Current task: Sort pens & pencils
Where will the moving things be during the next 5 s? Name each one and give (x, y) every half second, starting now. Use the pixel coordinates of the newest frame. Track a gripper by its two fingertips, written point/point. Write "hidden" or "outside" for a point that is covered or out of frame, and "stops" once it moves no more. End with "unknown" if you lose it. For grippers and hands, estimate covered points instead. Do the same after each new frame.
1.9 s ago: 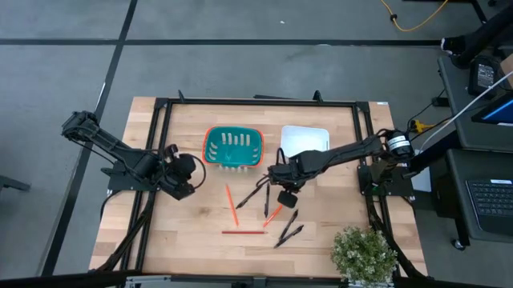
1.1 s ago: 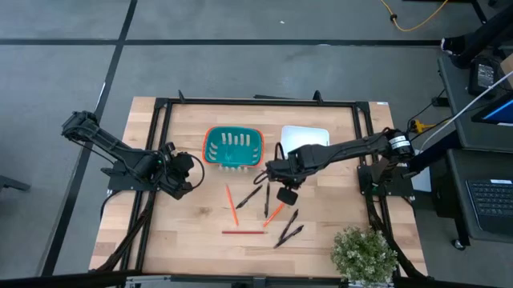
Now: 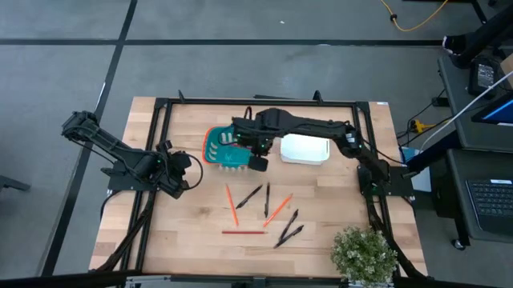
red pencil: (250, 145) (243, 144) (236, 141) (234, 142) (236, 144) (237, 147) (237, 149) (236, 151) stops
robot's left gripper: (185, 162)/(186, 164) (185, 161)/(186, 163) (185, 160)/(186, 163) (185, 160)/(186, 163) (185, 160)/(186, 163) (185, 160)/(186, 163) (185, 160)/(186, 163) (186, 160)/(187, 163) (194, 168)/(195, 171) (211, 196)/(211, 199) (225, 217)/(224, 220)
robot's right gripper: (258, 152)/(258, 151) (253, 148)/(253, 147) (242, 143)/(243, 142) (241, 147)/(241, 146) (241, 147)/(241, 145) (244, 149)/(244, 148) (242, 150)/(242, 146) (240, 150)/(241, 145) (266, 173)/(267, 168) (268, 188)/(268, 182) (274, 145)/(276, 138)

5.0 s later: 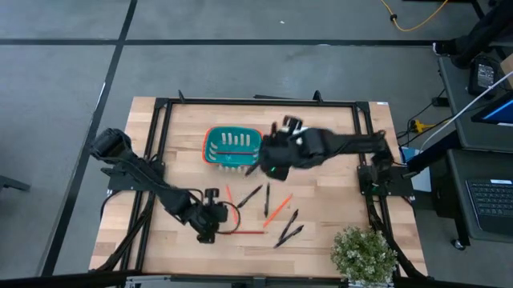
robot's left gripper: (225, 217)/(224, 220) (238, 225)/(238, 228) (240, 222)/(240, 225) (231, 215)/(230, 218) (231, 205)/(229, 207) (225, 201)/(223, 203) (230, 200)/(228, 202) (232, 201)/(230, 202) stops
robot's right gripper: (274, 145)/(276, 138) (280, 131)/(283, 124) (280, 130)/(282, 124) (281, 130)/(283, 124) (281, 130)/(283, 124) (281, 127)/(284, 121) (282, 121)/(285, 115) (280, 122)/(283, 116) (279, 121)/(281, 115) stops

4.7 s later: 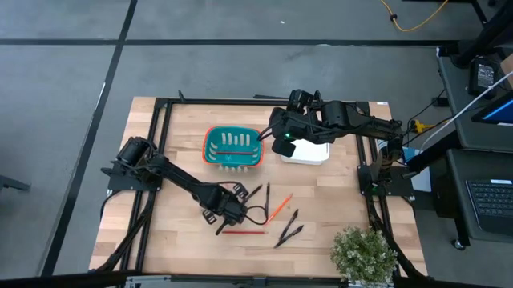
orange mechanical pencil: hidden hidden hidden hidden hidden hidden hidden (236, 190) (238, 166) (239, 145) (237, 144)
robot's left gripper: (233, 204)/(231, 206) (233, 205)/(231, 207) (231, 208)/(231, 208) (230, 212)/(229, 213) (228, 211)/(228, 212) (228, 209)/(228, 209) (228, 207)/(228, 208) (228, 197)/(228, 198) (228, 164)/(228, 165) (234, 139)/(233, 140) (233, 144)/(233, 145)

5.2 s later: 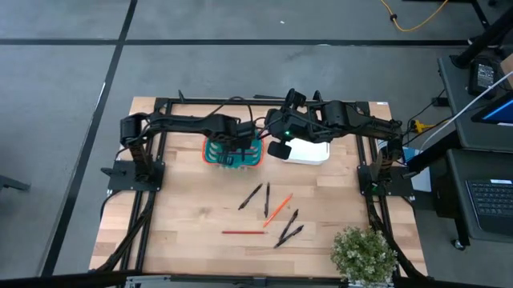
robot's left gripper: (233, 144)/(233, 145) (235, 145)/(235, 147) (233, 145)/(233, 147) (227, 151)/(226, 153) (223, 174)/(222, 177) (225, 196)/(224, 198) (233, 219)/(232, 221) (236, 228)/(236, 231) stops

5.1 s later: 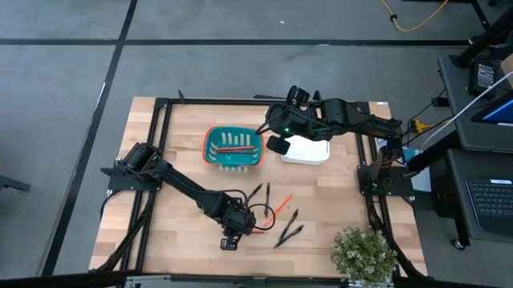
red pencil: (244, 232) (244, 232) (243, 232) (243, 231) (242, 230) (239, 224) (235, 210) stops
robot's left gripper: (239, 229)/(238, 232) (237, 231)/(237, 234) (237, 231)/(237, 234) (238, 233)/(238, 233) (237, 233)/(237, 233) (232, 228)/(232, 228) (228, 212)/(228, 212) (228, 211)/(228, 212) (228, 208)/(228, 211) (228, 206)/(228, 209) (226, 203)/(226, 206)

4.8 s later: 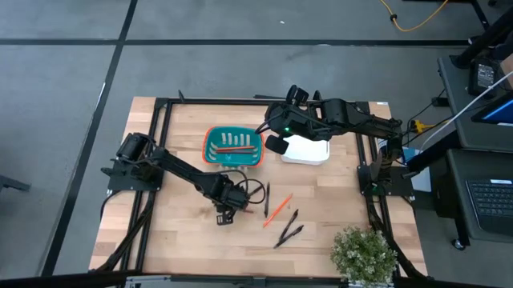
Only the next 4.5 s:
robot's left gripper: (227, 203)/(227, 206) (226, 203)/(227, 206) (227, 204)/(227, 207) (227, 205)/(227, 208) (228, 210)/(229, 213) (229, 211)/(229, 214) (229, 211)/(230, 214) (229, 213)/(229, 217) (225, 213)/(225, 216) (223, 213)/(223, 216)

